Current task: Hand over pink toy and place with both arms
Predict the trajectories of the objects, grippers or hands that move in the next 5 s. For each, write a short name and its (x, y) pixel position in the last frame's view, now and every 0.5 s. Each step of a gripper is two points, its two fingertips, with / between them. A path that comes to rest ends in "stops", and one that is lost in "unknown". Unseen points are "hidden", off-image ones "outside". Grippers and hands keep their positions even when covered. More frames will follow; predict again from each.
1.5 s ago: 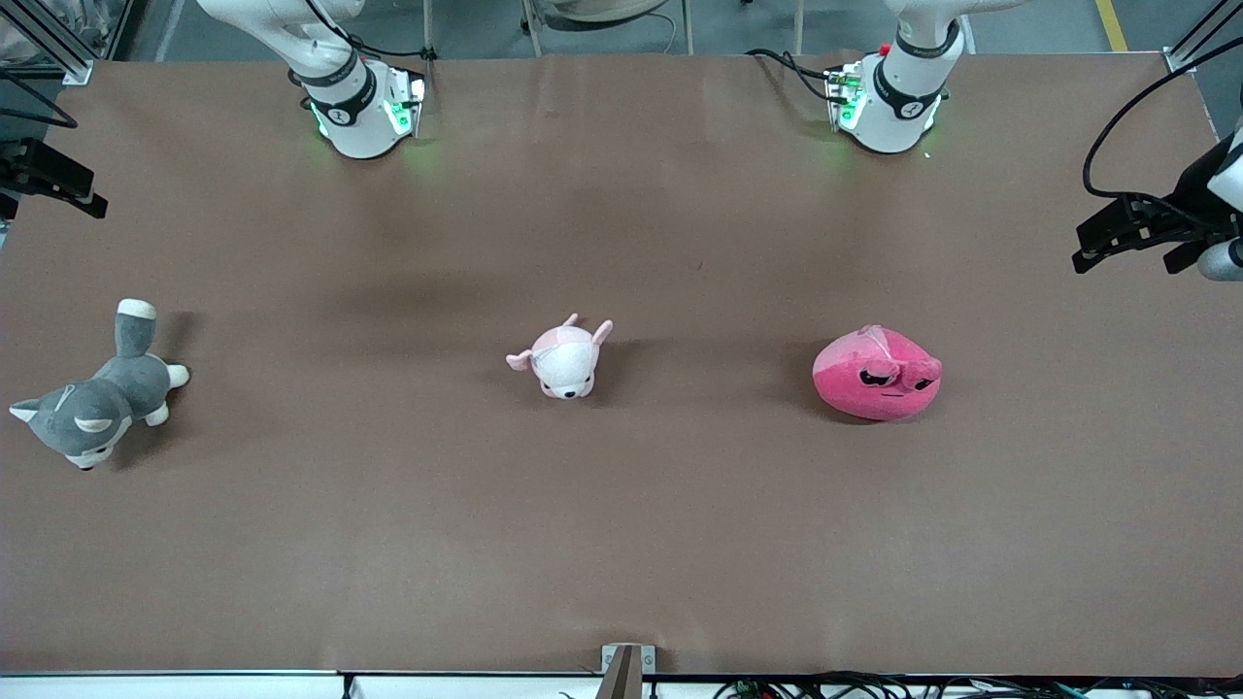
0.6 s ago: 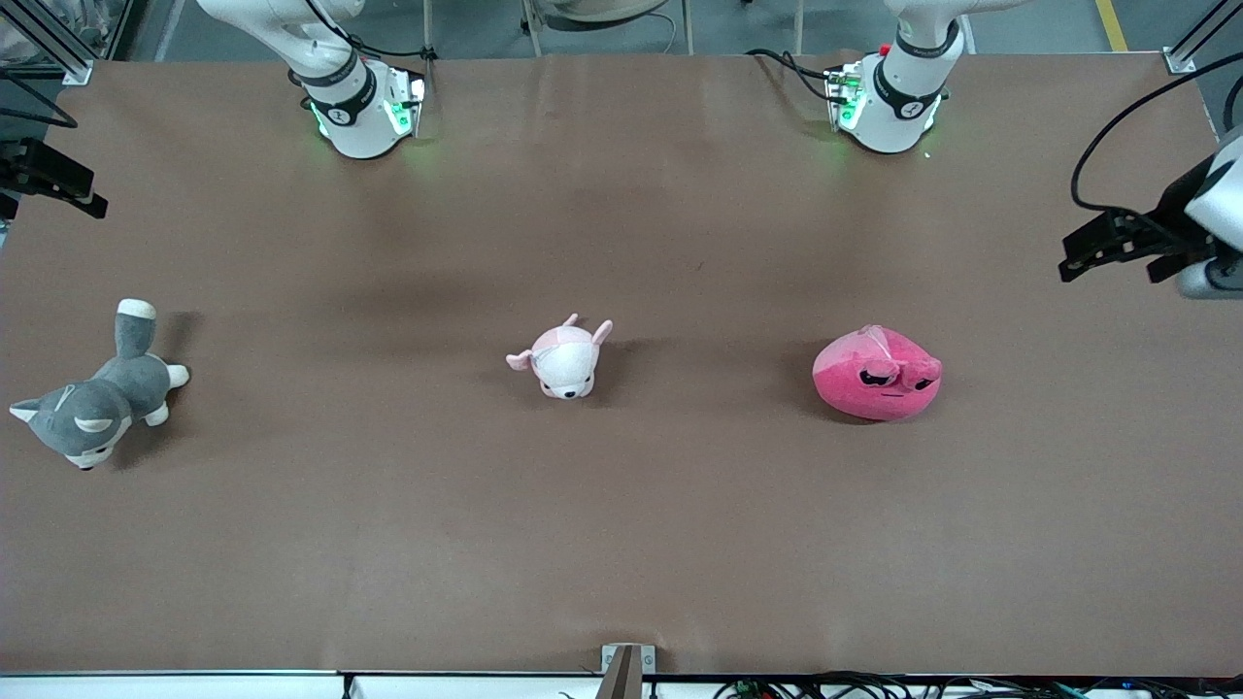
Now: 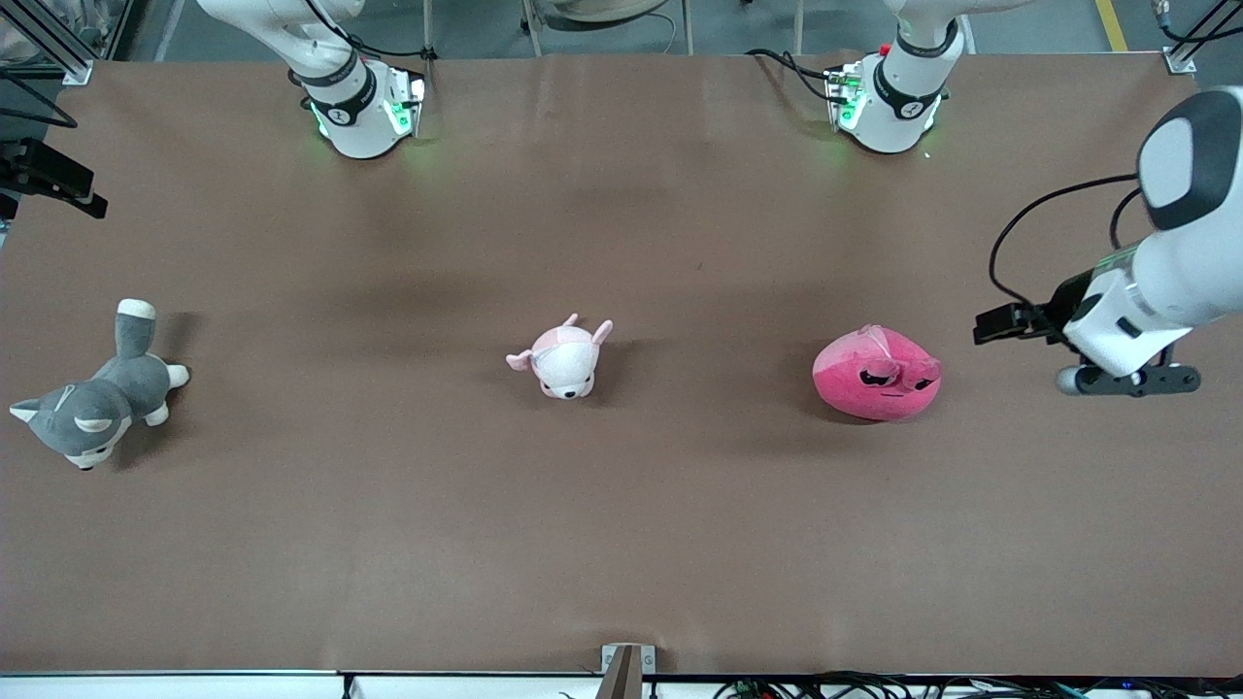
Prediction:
round bright pink plush toy: (876, 373) (876, 373) (876, 373) (876, 373) (876, 376) (824, 361) (752, 339) (682, 318) (612, 298) (553, 282) (549, 282)
robot's left gripper: (981, 337)/(1047, 336) (937, 365)/(996, 361) (904, 375)/(960, 368) (906, 372)/(953, 366) (918, 373)/(929, 370) (902, 368)/(912, 365) (792, 319)/(804, 315) (635, 255)/(647, 252) (557, 238)/(570, 237) stops
robot's right gripper: (17, 211)/(101, 210) (9, 215)/(94, 215) (18, 257)/(100, 259) (60, 306)/(135, 308) (69, 306)/(141, 315) (145, 292)/(205, 323) (296, 257)/(331, 311) (376, 233)/(399, 295) (459, 202)/(482, 265) (472, 212)/(494, 274) (497, 233)/(513, 277)

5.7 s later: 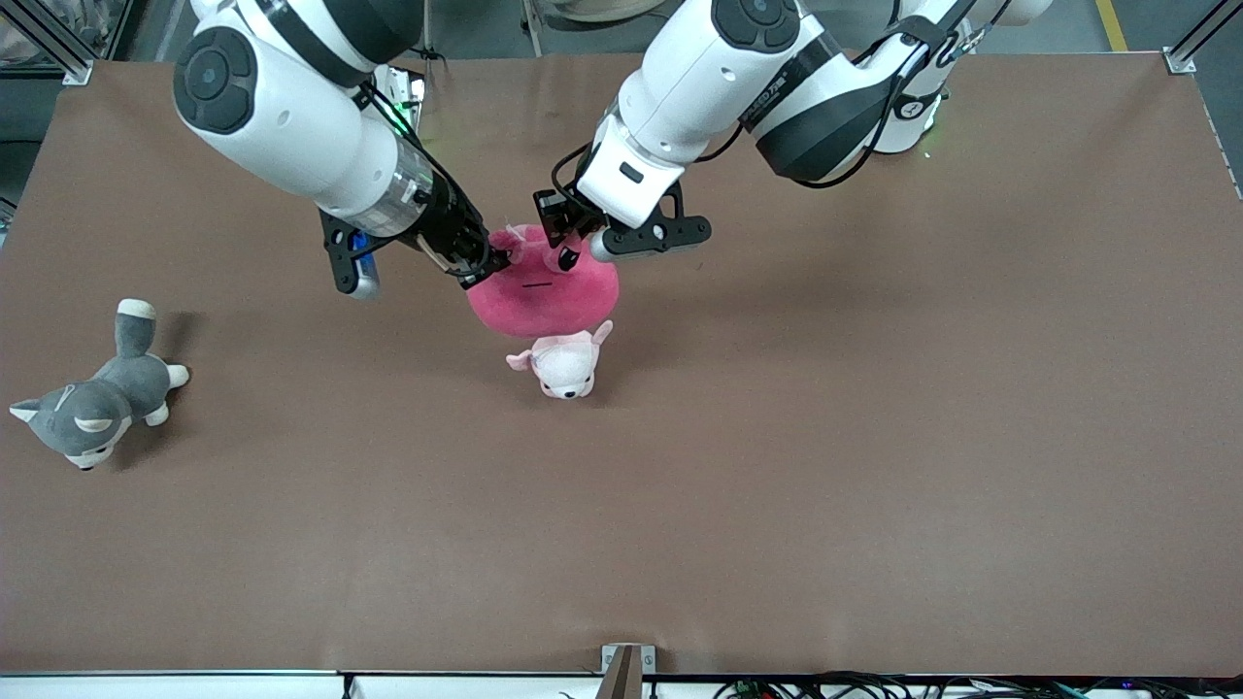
round bright pink plush toy: (544, 284) (454, 317) (360, 338) (356, 340) (355, 349) stops
robot's left gripper: (552, 240)/(568, 238) (566, 243)/(630, 234) (778, 236)/(855, 228) (1013, 239)/(1097, 236) (1073, 224)/(1160, 222) (1066, 224)/(1153, 221) (1069, 226)/(1155, 223) (1076, 237)/(1161, 233) (1085, 242)/(1169, 238) stops
robot's right gripper: (501, 256)/(504, 264) (424, 284)/(427, 292) (299, 323)/(303, 329) (315, 324)/(319, 330) (303, 314)/(320, 344) (242, 336)/(280, 367) (131, 367)/(199, 372) (67, 359)/(142, 365) (65, 340)/(139, 347) (54, 284)/(130, 290) (45, 230)/(122, 234)

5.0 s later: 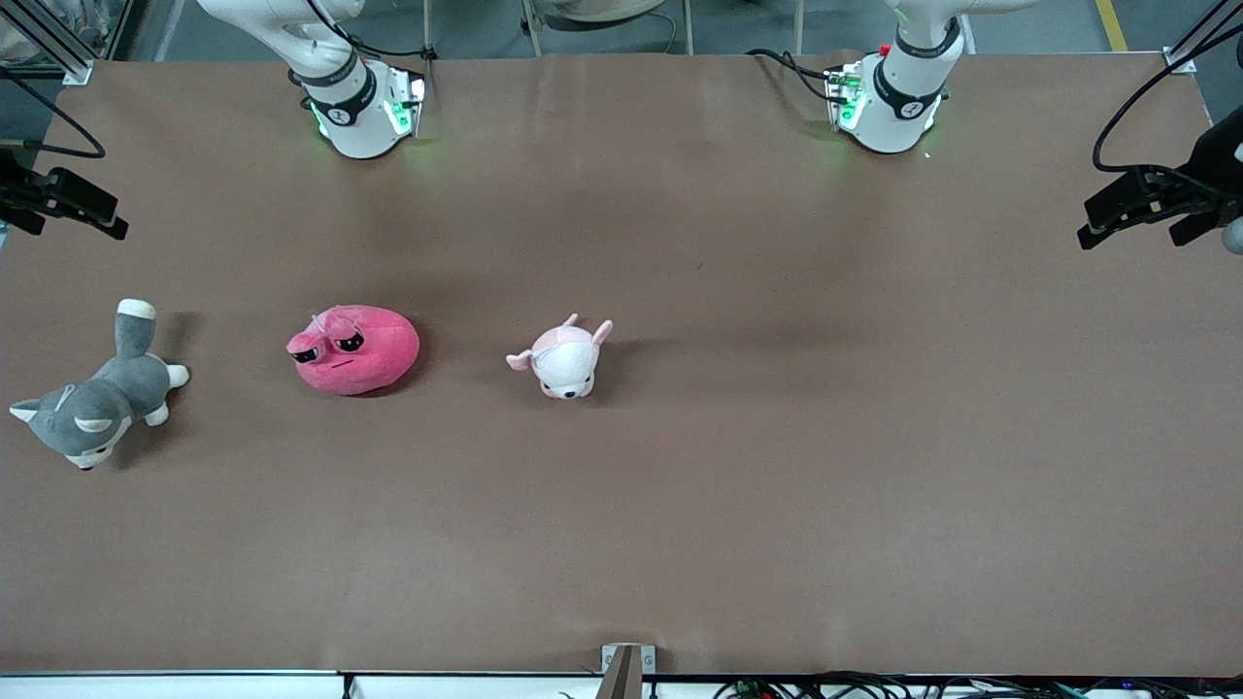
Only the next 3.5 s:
robot's right gripper: (44, 228)/(121, 232) (38, 219)/(118, 223) (14, 210)/(98, 213) (8, 217)/(94, 221) (15, 214)/(100, 218) (20, 215)/(104, 218) (30, 217)/(112, 219) (34, 219)/(117, 218)

